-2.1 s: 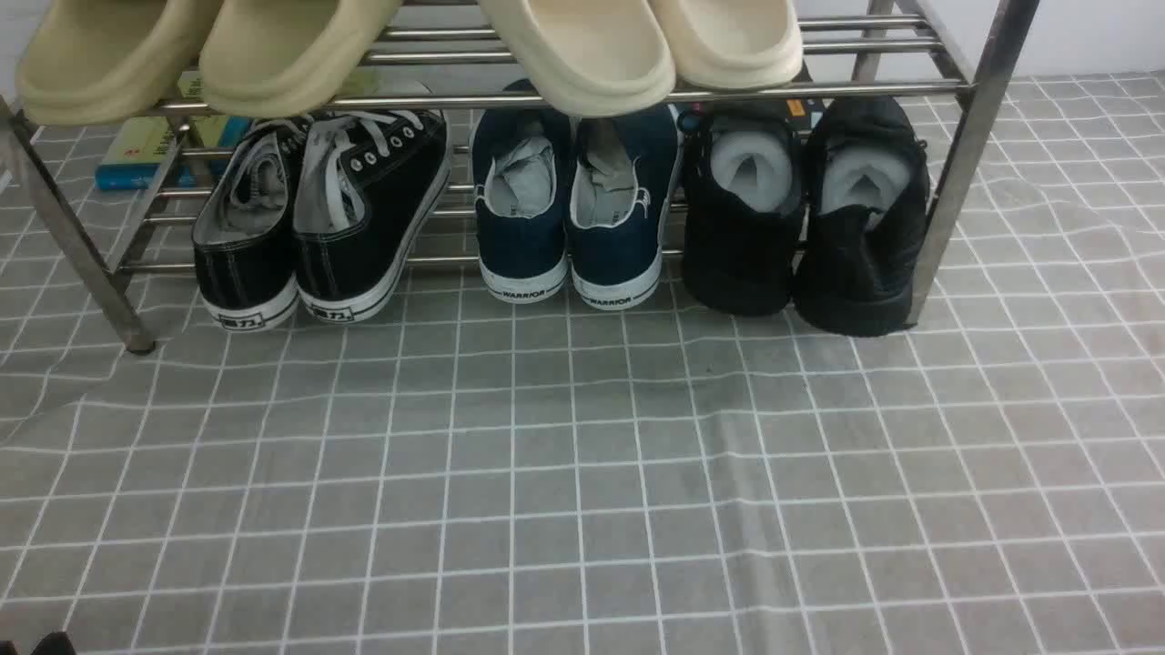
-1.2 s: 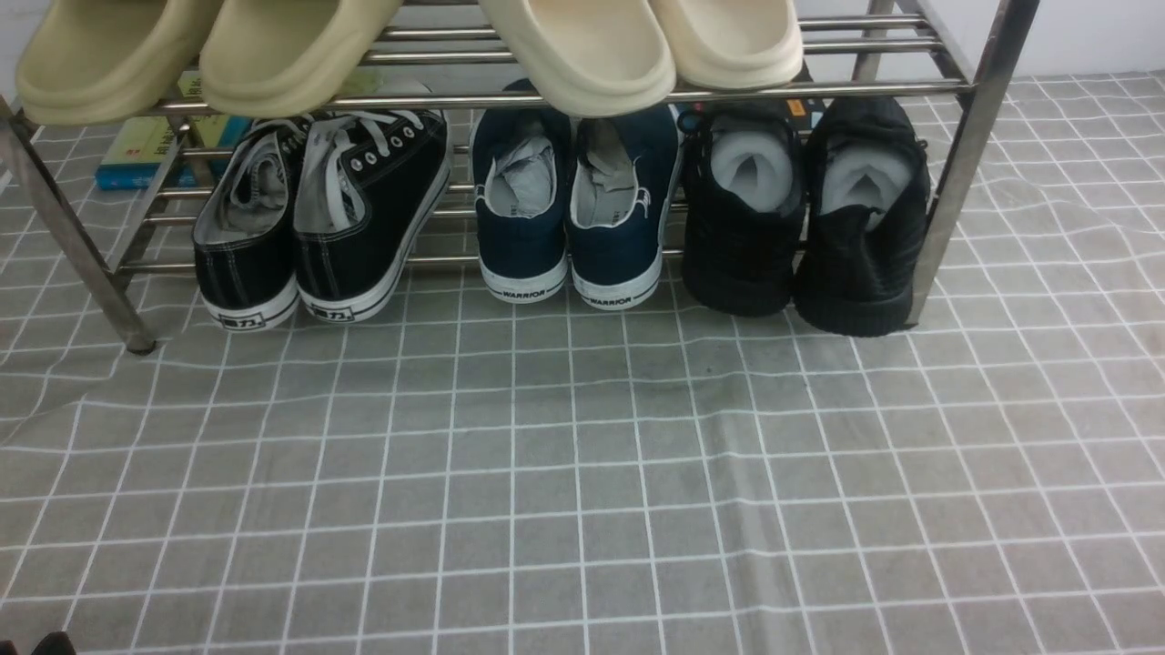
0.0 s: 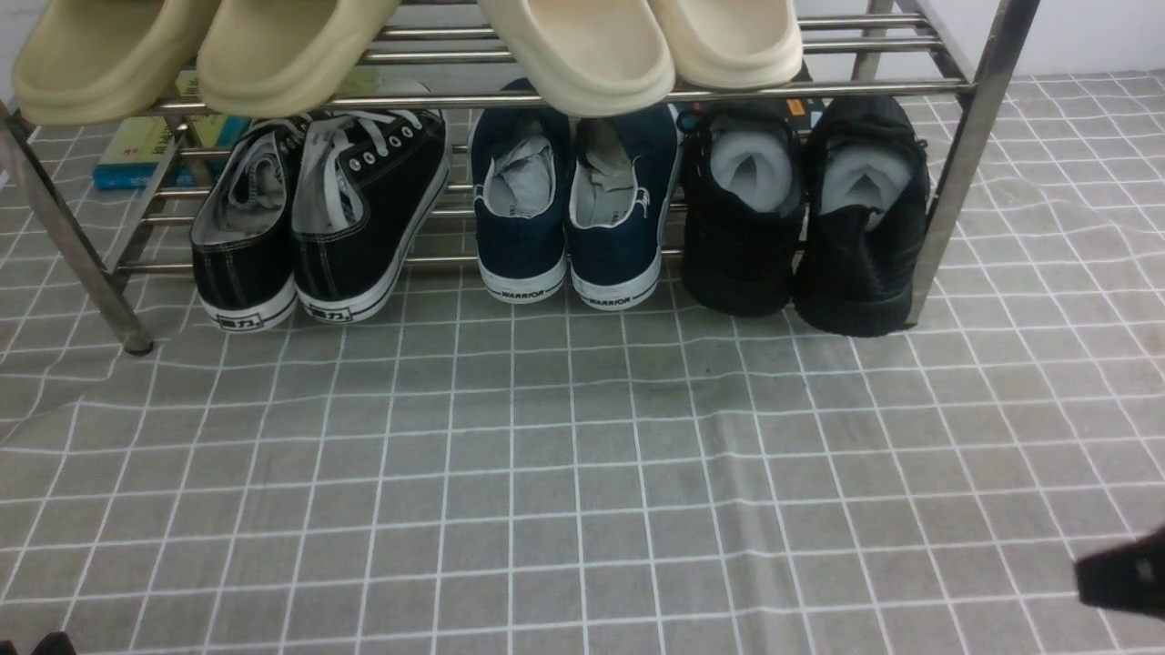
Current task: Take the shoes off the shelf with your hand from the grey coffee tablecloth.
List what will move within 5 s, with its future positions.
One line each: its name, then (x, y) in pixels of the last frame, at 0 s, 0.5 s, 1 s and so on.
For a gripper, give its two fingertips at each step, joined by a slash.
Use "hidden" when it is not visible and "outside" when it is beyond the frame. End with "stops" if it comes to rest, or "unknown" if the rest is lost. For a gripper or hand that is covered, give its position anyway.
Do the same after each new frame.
black mesh sneaker: (743, 200) (743, 200) (743, 200) (758, 206) (785, 215) (775, 215) (769, 186) (770, 163) (775, 170) (778, 180) (785, 206)
black mesh sneaker: (861, 213) (861, 213) (861, 213) (863, 237) (867, 278) (870, 292) (867, 273) (869, 255) (877, 255) (884, 260) (891, 268)
navy canvas shoe: (621, 196) (621, 196) (621, 196) (617, 213) (611, 242) (612, 250) (623, 235) (637, 220) stops
robot's right gripper: (1103, 596)/(1108, 596) (807, 316)/(845, 307) (695, 221)/(755, 179) (728, 241)/(735, 234) (773, 200)/(779, 194) (779, 218)/(785, 211) (759, 173)/(765, 167) (739, 148)/(745, 143) (778, 177)/(784, 172) (773, 182)/(779, 178) (774, 273)/(781, 270)

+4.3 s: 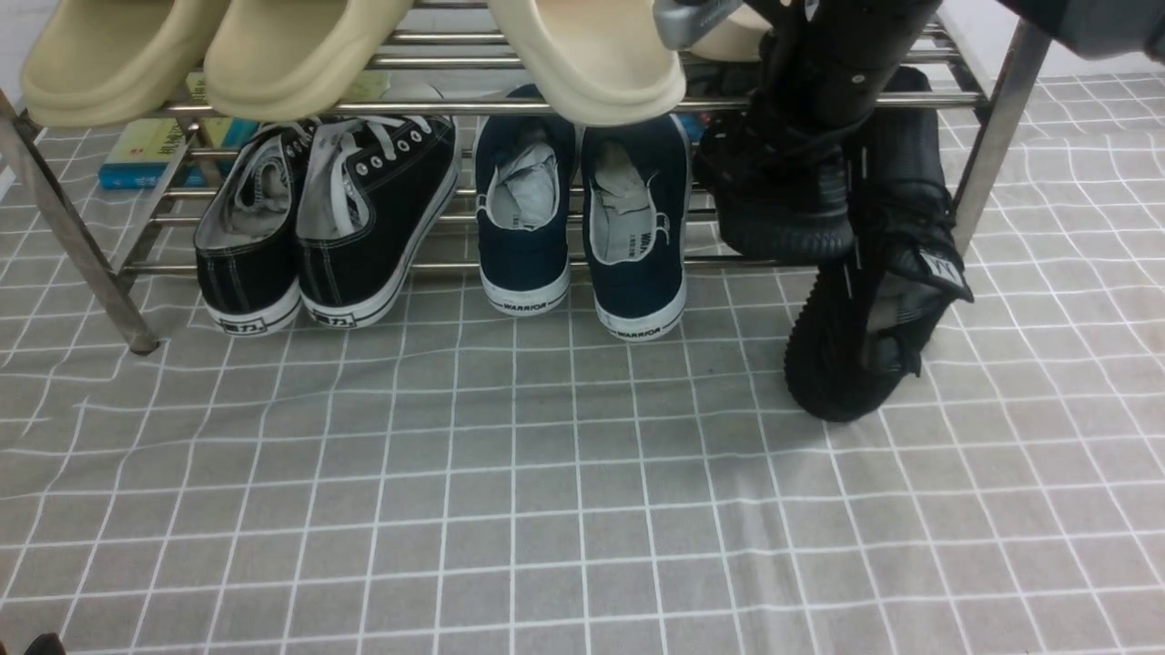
black mesh sneaker: (775, 169) (782, 196) (789, 222) (797, 321) (776, 474) (766, 540) (770, 542) (800, 557) (850, 583) (856, 603) (846, 610)
black mesh sneaker: (881, 257) (888, 265) (895, 273) (894, 272) (846, 277) (812, 284) (810, 286) (856, 313) (932, 360) (976, 339) (989, 361)
robot's right gripper: (775, 168)/(781, 163) (772, 237)/(779, 233) (795, 306)/(802, 304) (824, 371)/(832, 368) (756, 521)/(765, 516) (776, 649)/(803, 631) (819, 435)/(883, 407) (768, 377)/(804, 362) (959, 389)/(962, 389) (1022, 386)/(1025, 385) (1085, 349)/(1089, 348)

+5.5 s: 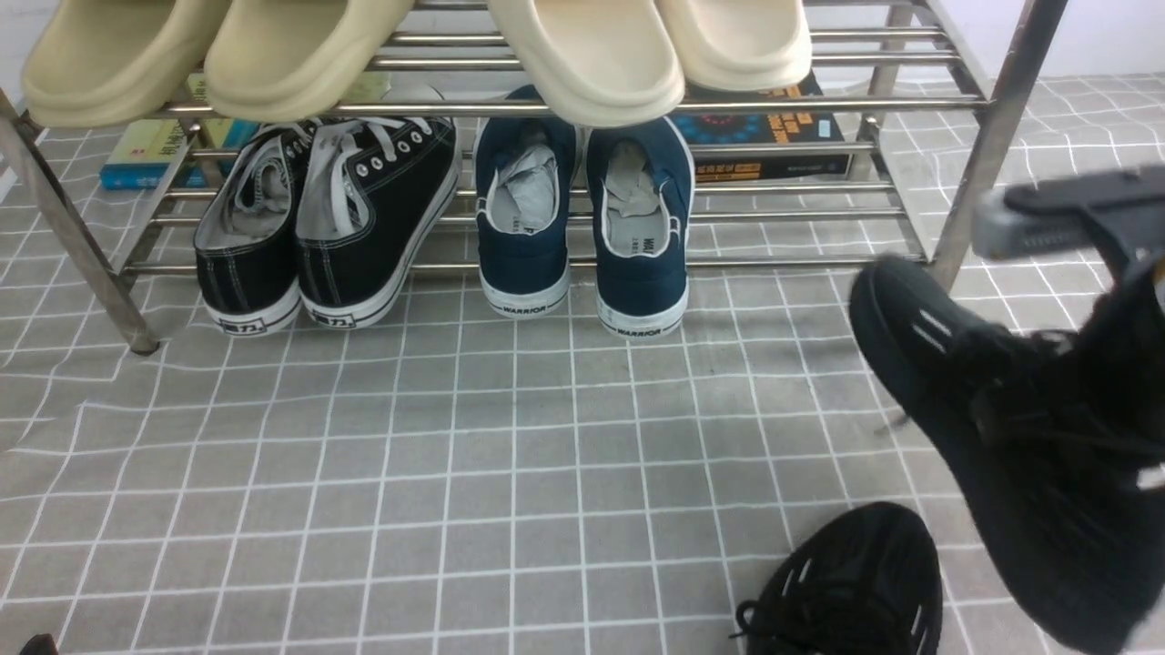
black mesh sneaker: (846, 610) (846, 610) (846, 610) (845, 610) (843, 610) (834, 593) (765, 517) (767, 471) (841, 468) (812, 489) (804, 491)
black mesh sneaker: (1023, 451) (1038, 499) (1016, 515) stops
robot's right gripper: (1068, 466)/(1073, 466) (1048, 512)/(1056, 511) (919, 510)/(1028, 495) outside/(918, 632) outside (823, 538)/(825, 535) (809, 453)/(811, 450) (796, 403)/(797, 400) (830, 403)/(830, 401) (842, 448)/(843, 445) (832, 455)/(843, 441)

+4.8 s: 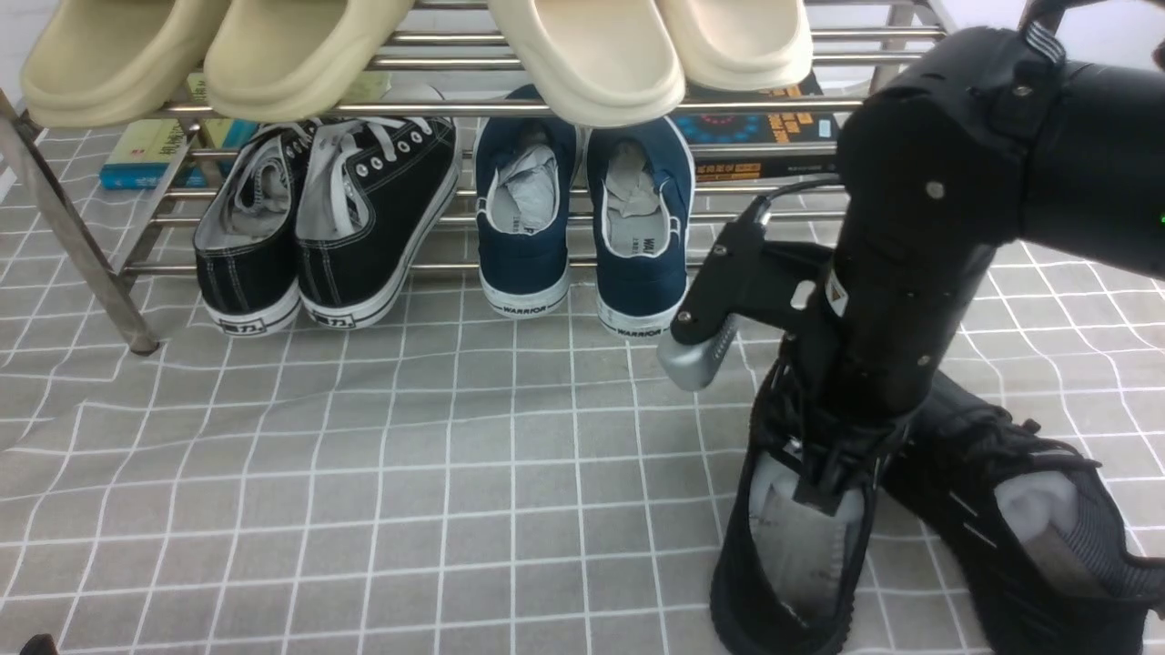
black mesh sneaker: (812, 489) (791, 493) (783, 495) (783, 495) (786, 497) (801, 510) (817, 523) (830, 528) (839, 529) stops
robot's right gripper: (829, 459)/(830, 455) (785, 478)/(868, 443) (765, 525)/(857, 519) (803, 456)/(893, 460) (751, 485)/(833, 500) (753, 540)/(770, 536) (865, 552)/(881, 545) (883, 551)/(946, 526) (1013, 485)/(1013, 485) (994, 453)/(994, 453) (998, 491)/(1000, 490)

